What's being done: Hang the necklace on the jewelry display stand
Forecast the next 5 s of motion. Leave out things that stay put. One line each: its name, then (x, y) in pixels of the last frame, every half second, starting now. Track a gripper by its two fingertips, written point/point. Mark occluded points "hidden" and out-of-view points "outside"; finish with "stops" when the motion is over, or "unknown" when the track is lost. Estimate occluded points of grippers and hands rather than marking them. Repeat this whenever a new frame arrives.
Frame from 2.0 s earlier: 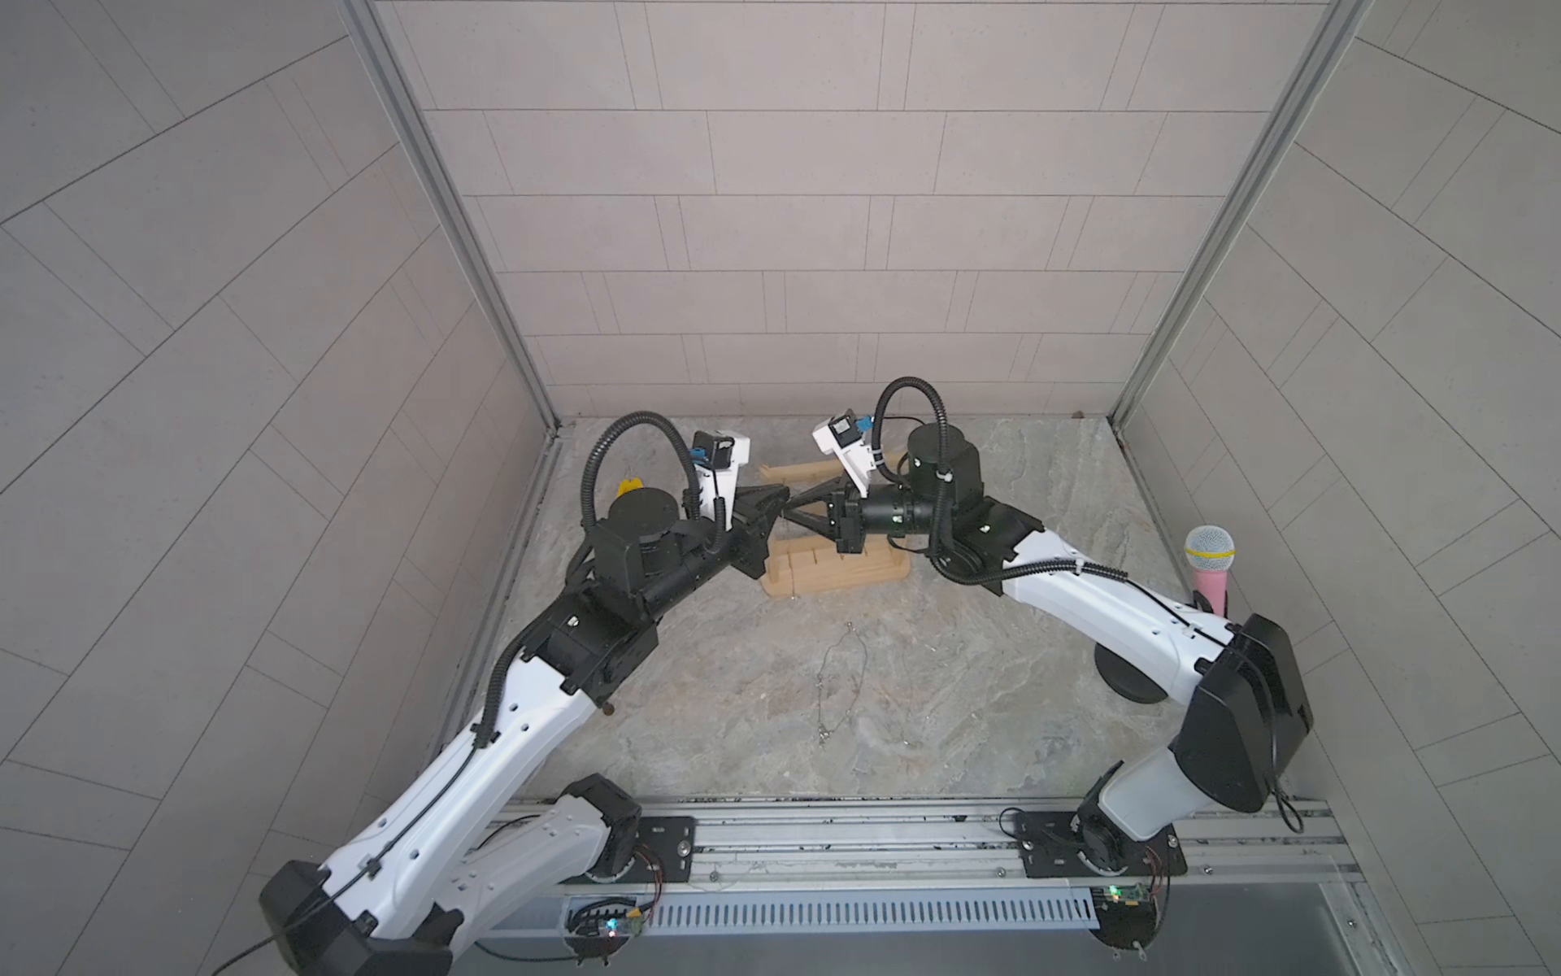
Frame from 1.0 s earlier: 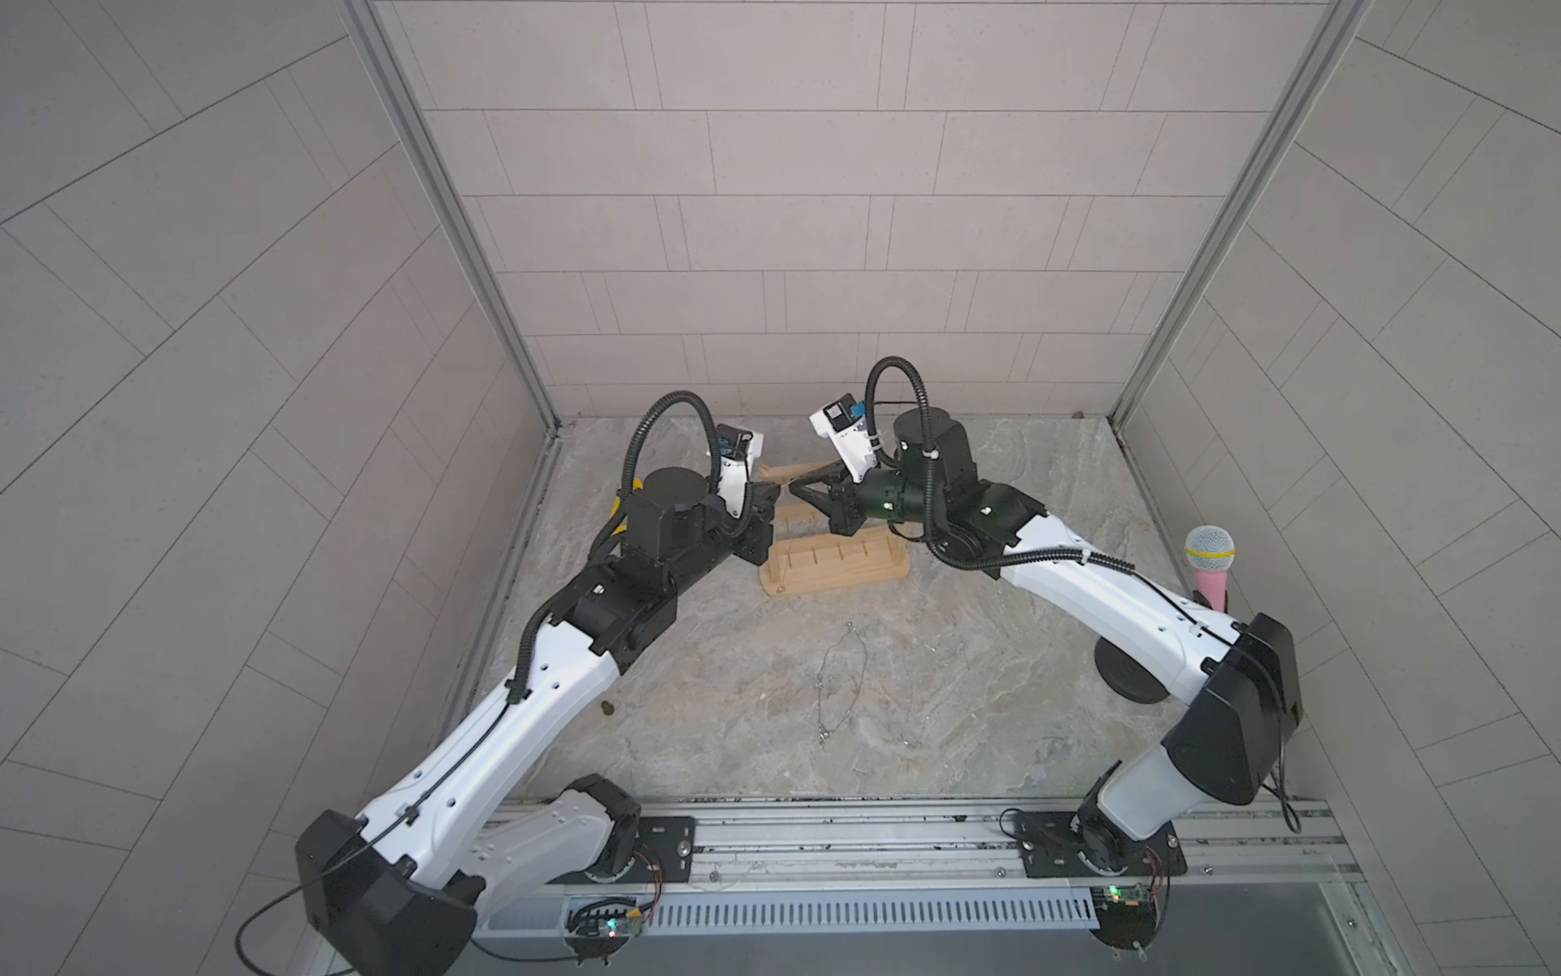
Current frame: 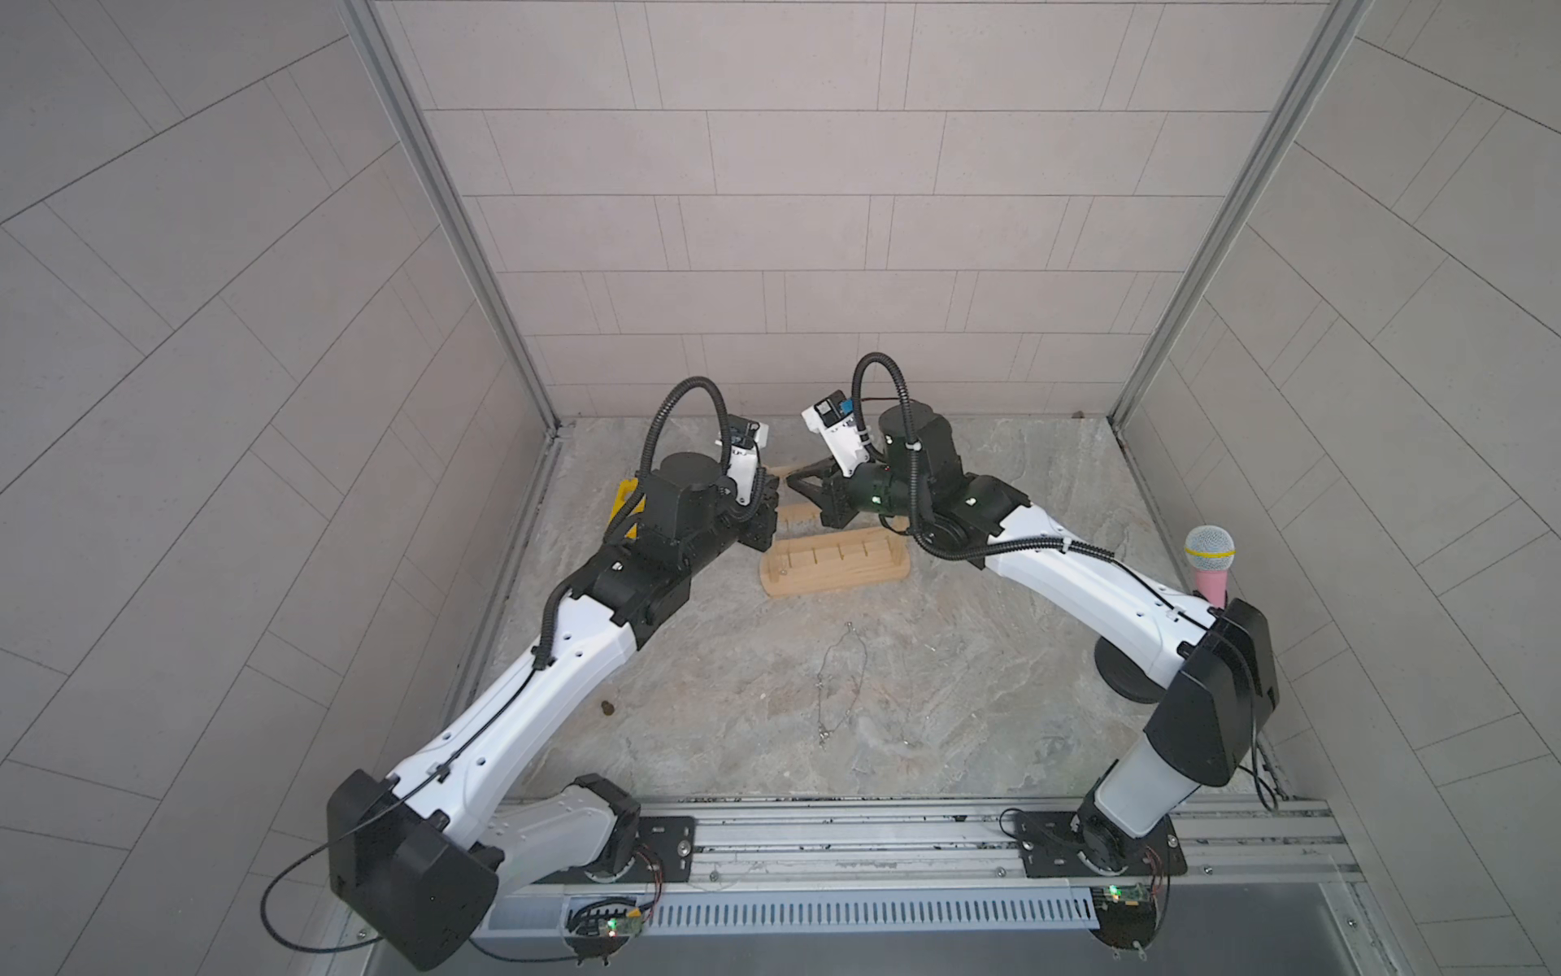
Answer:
left gripper: (776, 478)/(778, 483) (777, 478)/(780, 483) (778, 479)/(781, 484) (778, 480)/(782, 485) (778, 481)/(783, 486) (754, 481)/(761, 488) (729, 505)/(739, 510) (773, 508)/(780, 515) stops
right gripper: (785, 476)/(785, 481) (785, 475)/(785, 481) (786, 477)/(786, 482) (787, 480)/(787, 485) (788, 483)/(788, 488) (788, 486)/(788, 490) (827, 515)/(820, 527) (822, 510)/(820, 517) stops

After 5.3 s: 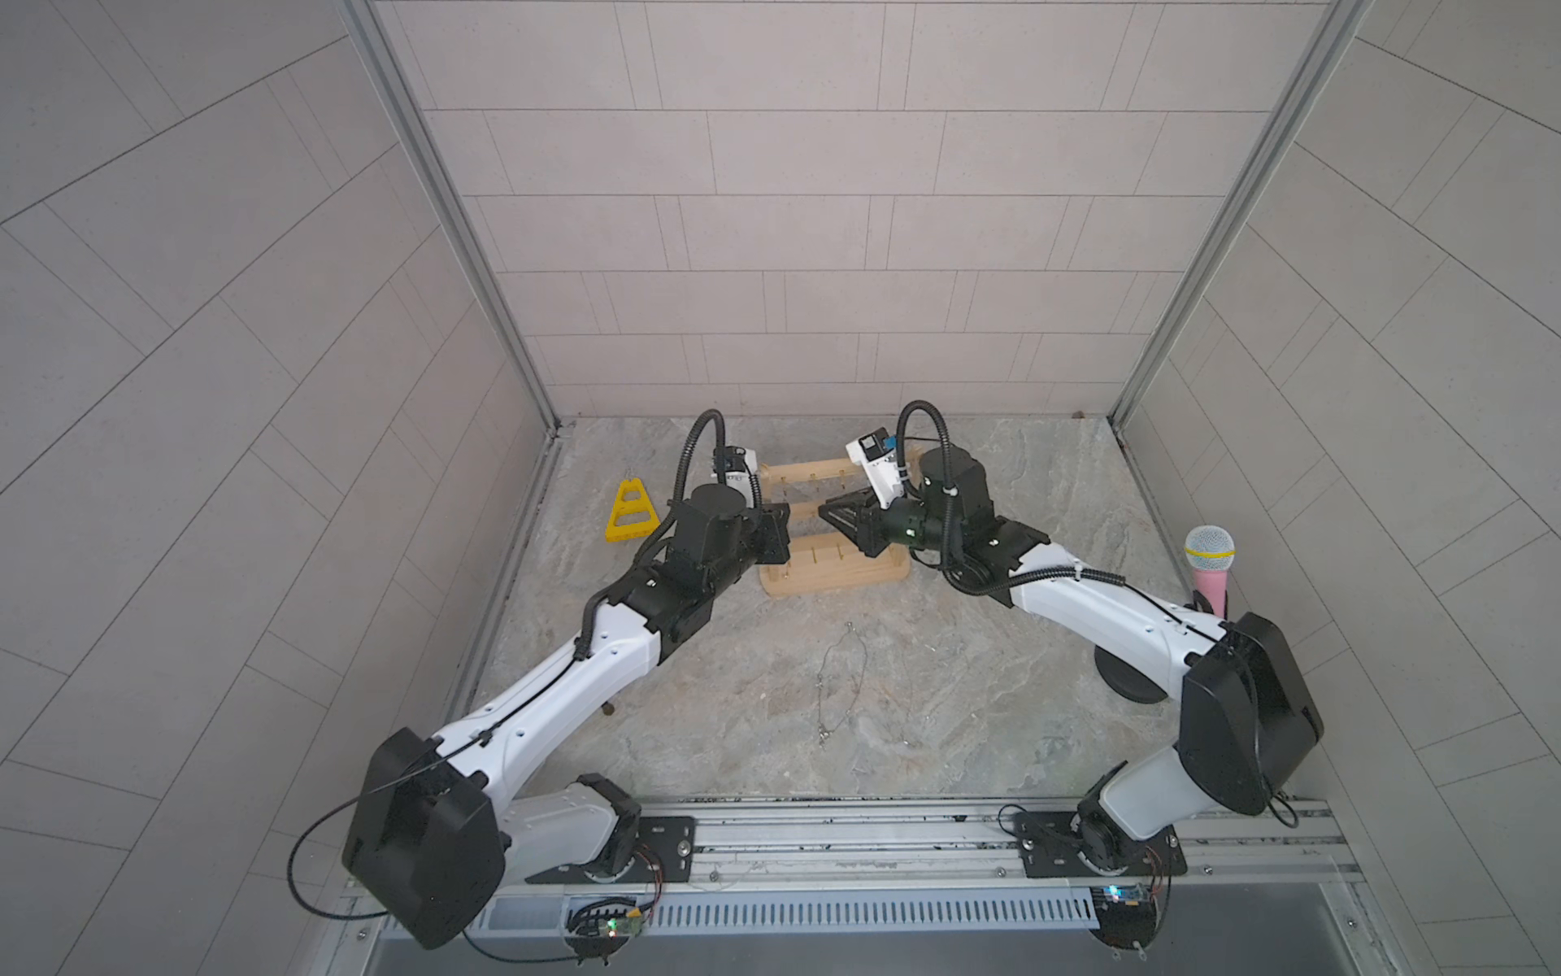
right gripper: (820, 503)/(817, 510) (820, 503)/(817, 510) (820, 503)/(817, 510) (820, 503)/(817, 510) (820, 503)/(817, 510) (816, 505)/(813, 512) (805, 509)/(800, 518) (795, 510)/(792, 522) (785, 510)/(784, 524) stops

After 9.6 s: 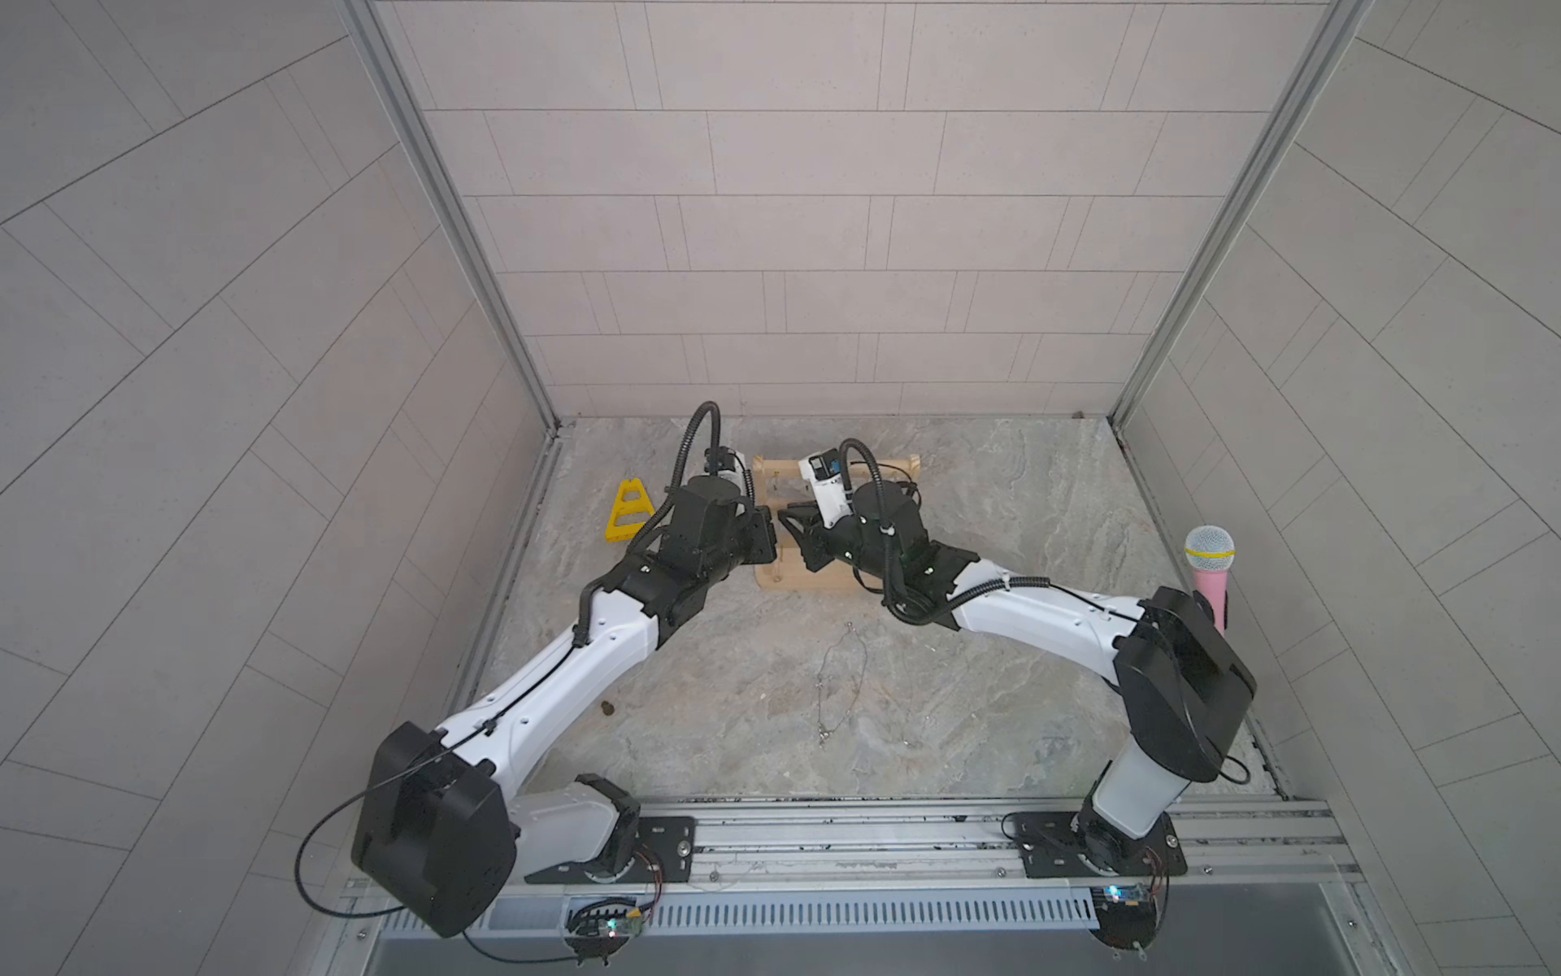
left gripper: (763, 505)/(768, 510) (763, 505)/(768, 510) (758, 505)/(763, 510) (759, 505)/(764, 510) (764, 505)/(769, 510) (766, 505)/(771, 510) (765, 505)/(770, 510) (762, 505)/(767, 510) (756, 507)/(763, 512) (744, 526)/(752, 533) (734, 582)/(746, 592)
right gripper: (783, 505)/(776, 515) (778, 500)/(771, 508) (775, 505)/(770, 514) (781, 504)/(777, 511) (784, 499)/(781, 505) (784, 498)/(781, 503) (783, 498)/(780, 503) (783, 498)/(780, 503) (785, 501)/(780, 509) (808, 521)/(795, 532) (853, 579)/(838, 592)

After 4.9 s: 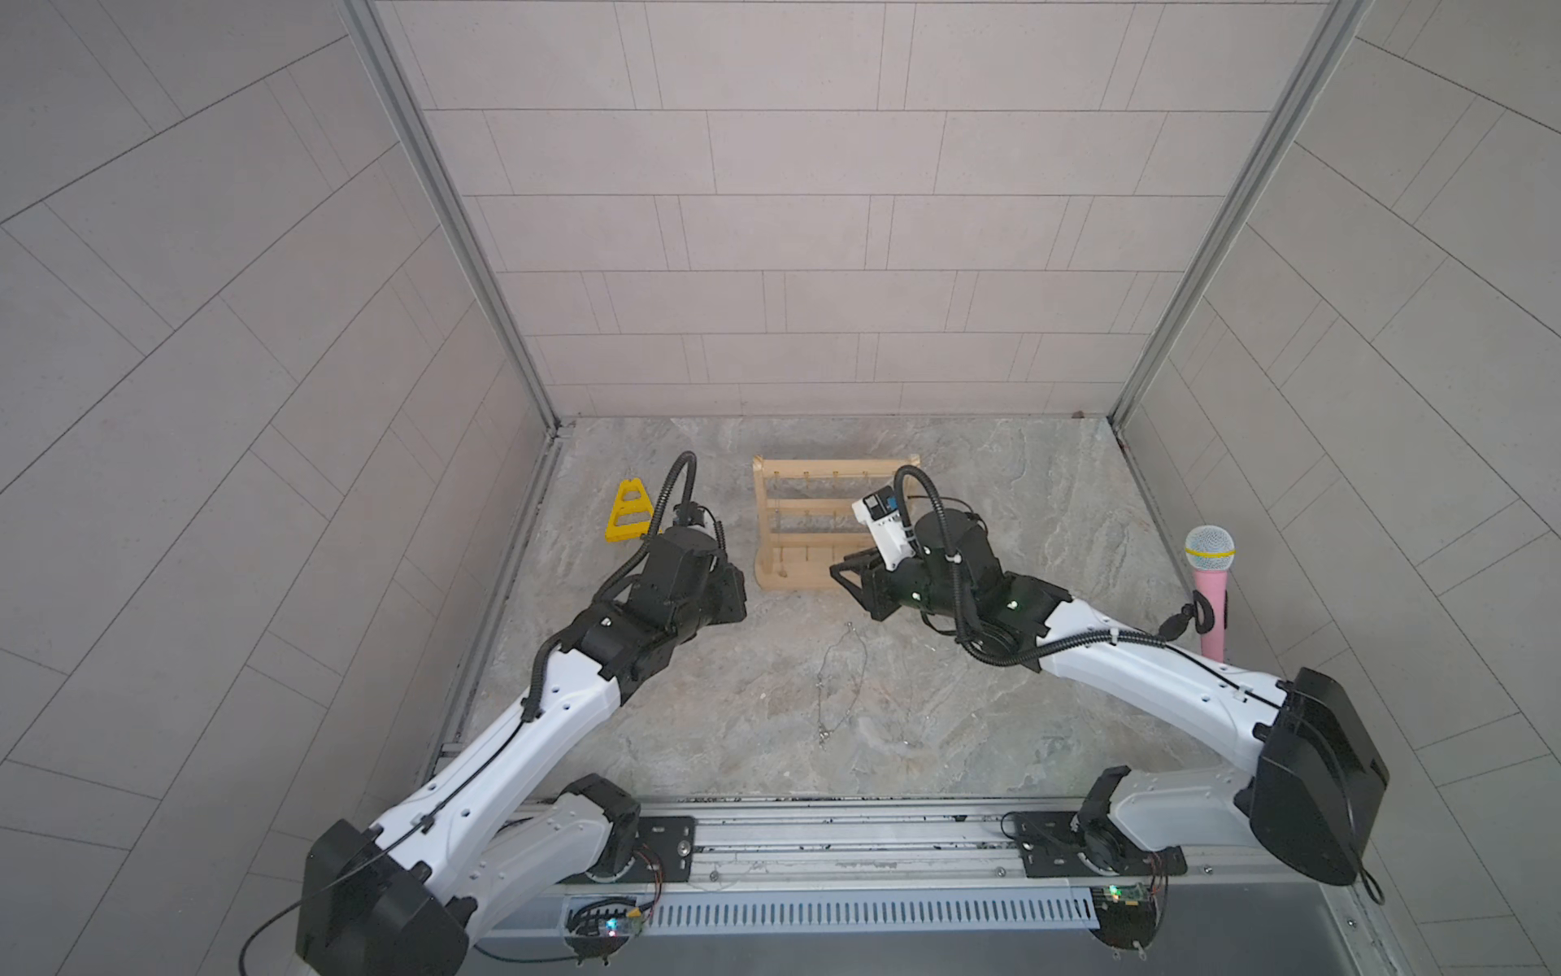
left gripper: (729, 569)/(741, 576) (749, 620)/(758, 637) stops
right gripper: (844, 559)/(829, 571) (878, 634)/(863, 649) (859, 622)/(849, 634) (853, 624)/(844, 637) (847, 625)/(839, 639) (842, 627)/(834, 642) (854, 610)/(844, 627) (849, 625)/(839, 637) stops

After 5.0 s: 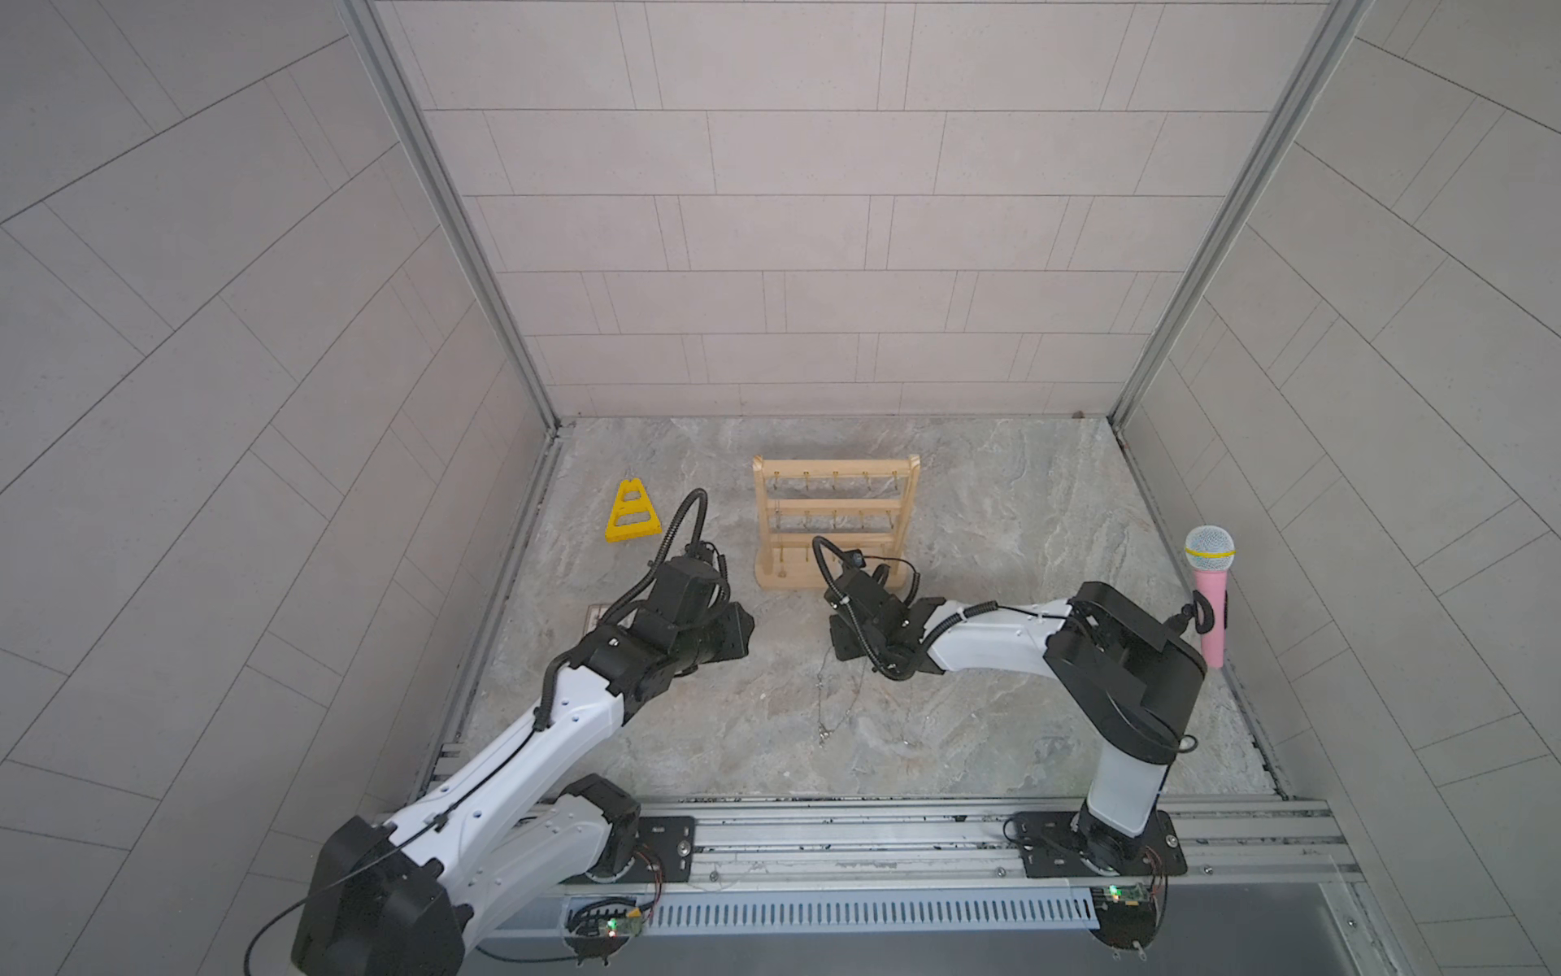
right gripper: (837, 627)/(832, 634) (840, 627)/(835, 634) (844, 623)/(838, 633) (852, 637)/(843, 652) (842, 687)/(835, 704) (826, 723)/(819, 737) (824, 724)/(818, 737) (820, 728)/(815, 738) (820, 725)/(814, 733) (827, 708)/(820, 717) (815, 730)/(810, 739)

